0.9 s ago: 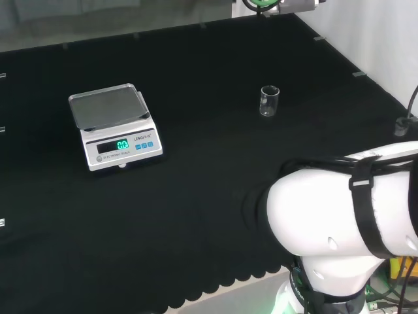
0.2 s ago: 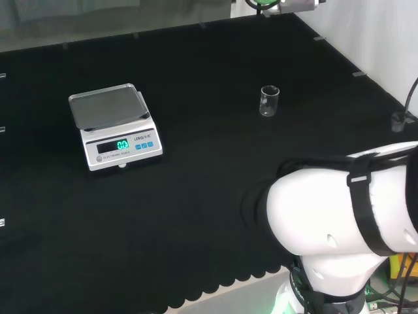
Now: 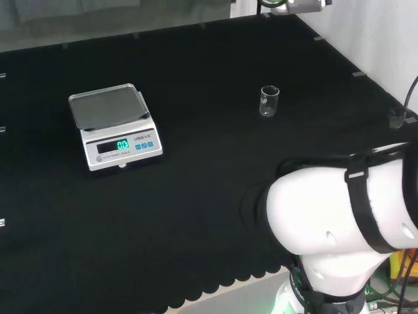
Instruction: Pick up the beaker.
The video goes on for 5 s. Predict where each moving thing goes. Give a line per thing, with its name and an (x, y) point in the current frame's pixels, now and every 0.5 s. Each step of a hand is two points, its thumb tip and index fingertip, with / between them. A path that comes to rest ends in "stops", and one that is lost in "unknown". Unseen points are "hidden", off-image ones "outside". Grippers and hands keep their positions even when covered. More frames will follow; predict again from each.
five-fingered robot hand: outside outside (285, 27)/(231, 7) (283, 35)/(234, 16) (280, 45)/(236, 28) (277, 59)/(238, 44) (276, 73)/(241, 60) (276, 86)/(244, 75) (276, 93)/(246, 85) (277, 96)/(250, 96) (276, 98)/(255, 100)

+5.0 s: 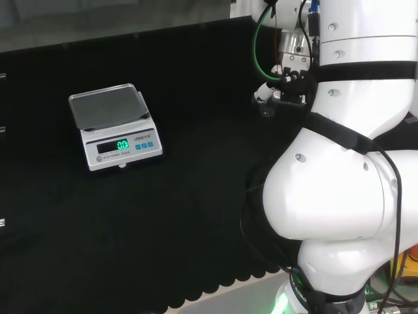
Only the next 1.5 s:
clear glass beaker: (269, 101) (268, 101) (266, 97) (266, 89)
five-fingered robot hand: (276, 98)/(255, 100) (272, 101)/(258, 103) (270, 98)/(255, 99) (270, 89)/(255, 90)

